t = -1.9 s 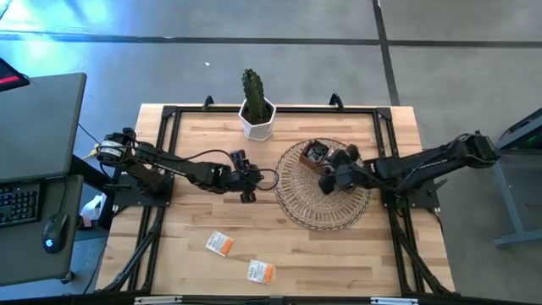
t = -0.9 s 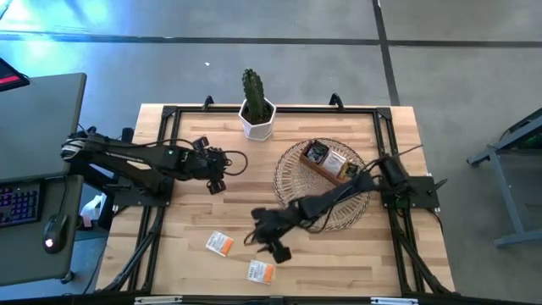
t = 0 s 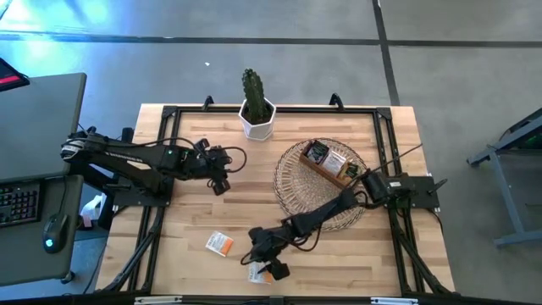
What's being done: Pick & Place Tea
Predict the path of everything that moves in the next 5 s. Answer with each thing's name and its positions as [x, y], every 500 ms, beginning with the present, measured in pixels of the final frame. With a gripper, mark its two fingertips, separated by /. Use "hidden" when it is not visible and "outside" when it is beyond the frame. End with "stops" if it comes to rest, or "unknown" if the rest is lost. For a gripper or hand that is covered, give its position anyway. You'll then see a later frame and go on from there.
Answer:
white and orange tea packet: [260, 272] [258, 270] [280, 230] [316, 177] [333, 163] stops
robot's left gripper: [225, 159]/[230, 169] [226, 160]/[231, 170] [225, 160]/[231, 169] [225, 160]/[231, 169] [226, 160]/[232, 169] [227, 158]/[233, 167] [227, 158]/[233, 167] [227, 158]/[233, 167] [227, 158]/[233, 167] [227, 158]/[233, 167] [229, 189]/[233, 198]
robot's right gripper: [259, 275]/[252, 262] [260, 266]/[257, 259] [261, 232]/[261, 232] [323, 172]/[323, 171] [341, 157]/[342, 156] [332, 155]/[334, 153] [327, 161]/[332, 155] [329, 169]/[330, 167] [330, 168]/[331, 168] [318, 169]/[318, 169] [286, 201]/[286, 201]

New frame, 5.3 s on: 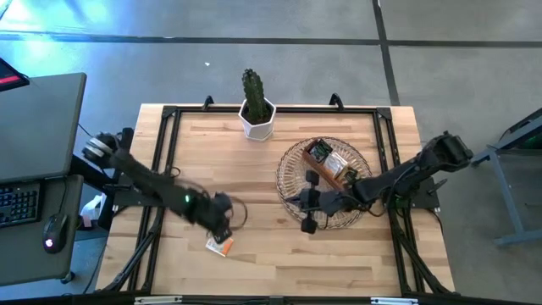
robot's left gripper: [222, 215]/[227, 224] [212, 227]/[219, 235] [215, 234]/[220, 241] [214, 236]/[218, 244] [211, 235]/[216, 247] [221, 237]/[221, 238] [255, 219]/[255, 219] [265, 213]/[265, 213] [265, 213]/[265, 213] [266, 213]/[266, 213] [267, 205]/[267, 212]
robot's right gripper: [286, 201]/[286, 201] [286, 204]/[286, 204] [286, 203]/[286, 203] [286, 204]/[286, 203] [286, 204]/[286, 203] [284, 205]/[284, 203] [267, 214]/[268, 207] [266, 217]/[266, 211] [266, 217]/[266, 212] [266, 215]/[266, 215] [269, 216]/[269, 215]

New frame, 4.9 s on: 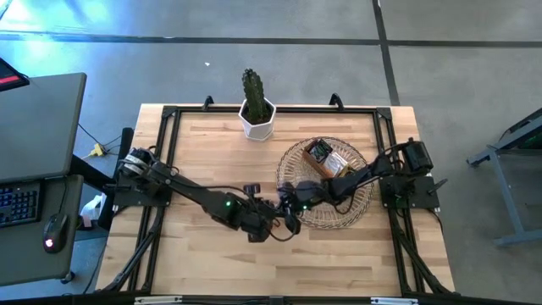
white and orange tea packet: hidden [290, 198] [321, 167] [328, 161] stops
robot's right gripper: [268, 215]/[268, 215] [272, 203]/[272, 203] [333, 156]/[333, 156] [331, 158]/[331, 158] [332, 156]/[332, 156] [331, 160]/[334, 157] [326, 166]/[328, 164] [338, 170]/[338, 170] [329, 170]/[330, 170] [328, 161]/[328, 161] [326, 162]/[326, 162]

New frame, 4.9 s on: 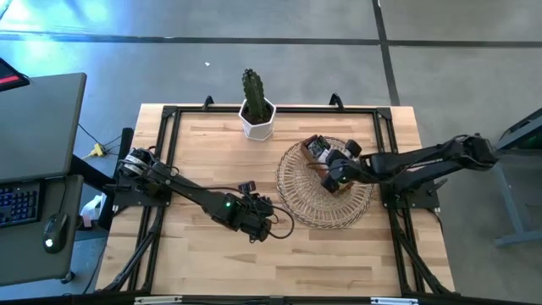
robot's left gripper: [264, 201]/[266, 209] [264, 201]/[266, 209] [257, 191]/[260, 199] [207, 167]/[213, 175] [200, 174]/[203, 180] [210, 176]/[211, 184] [208, 169]/[208, 177] [213, 175]/[213, 183] stops
robot's right gripper: [325, 161]/[325, 161] [326, 168]/[326, 168] [320, 157]/[320, 157] [344, 165]/[344, 165] [346, 177]/[346, 177] [355, 184]/[355, 184] [357, 189]/[357, 189] [359, 193]/[359, 193] [354, 193]/[354, 193] [359, 196]/[358, 196] [352, 198]/[352, 197]

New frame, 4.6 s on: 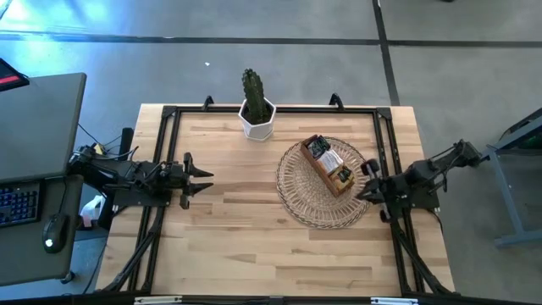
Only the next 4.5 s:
robot's right gripper: [359, 197]/[359, 197] [348, 197]/[348, 197] stops

